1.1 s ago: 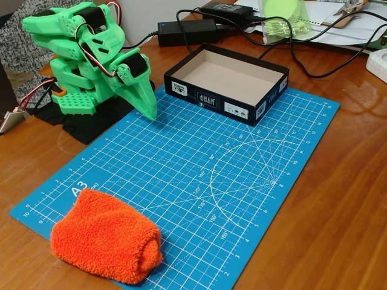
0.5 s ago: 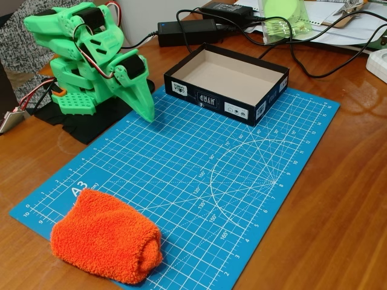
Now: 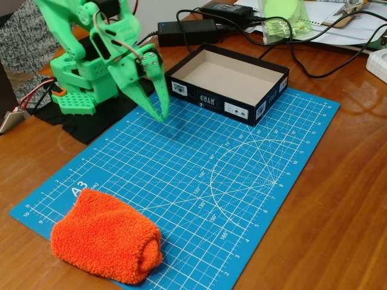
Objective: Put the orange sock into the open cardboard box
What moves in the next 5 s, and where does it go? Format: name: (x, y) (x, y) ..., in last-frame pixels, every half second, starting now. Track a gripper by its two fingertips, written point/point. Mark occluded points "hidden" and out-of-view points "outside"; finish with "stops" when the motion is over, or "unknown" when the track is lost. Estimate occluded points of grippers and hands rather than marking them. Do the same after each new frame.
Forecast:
orange sock: (106, 237) (106, 237) (106, 237) (106, 237) (108, 240) (132, 227) (168, 163) (199, 70) (218, 47) (234, 50) (236, 76)
gripper: (162, 121)/(162, 121) (111, 176)/(111, 176) (74, 176)/(88, 162) (63, 187)/(83, 175) (76, 243)/(111, 226) (98, 254)/(103, 252) (230, 101)/(234, 98) (205, 50)/(207, 48) (205, 45)/(206, 43) (230, 55)/(234, 49) (218, 61)/(236, 40)

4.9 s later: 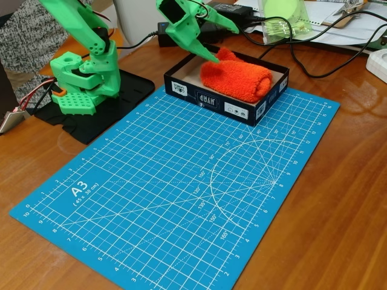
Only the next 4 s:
gripper: (220, 61)/(238, 40) (181, 79)/(191, 72) (154, 110)/(156, 109) stops

